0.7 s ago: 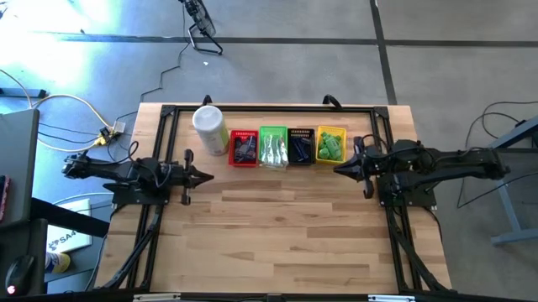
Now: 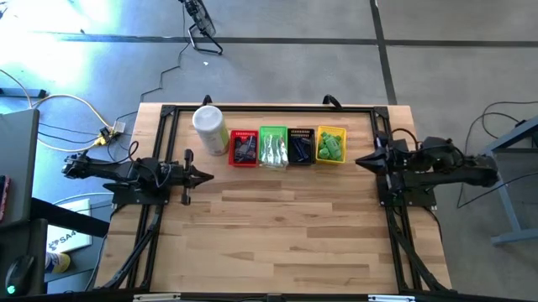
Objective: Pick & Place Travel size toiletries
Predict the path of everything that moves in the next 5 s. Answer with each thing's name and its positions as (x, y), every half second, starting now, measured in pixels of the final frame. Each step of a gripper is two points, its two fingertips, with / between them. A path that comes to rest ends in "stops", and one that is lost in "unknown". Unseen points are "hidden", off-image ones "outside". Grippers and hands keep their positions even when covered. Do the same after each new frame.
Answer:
robot's right gripper: (354, 162)/(354, 162) (363, 160)/(363, 160) (367, 161)/(367, 160) (359, 163)/(358, 163) (346, 171)/(346, 171) (340, 175)/(340, 175) stops

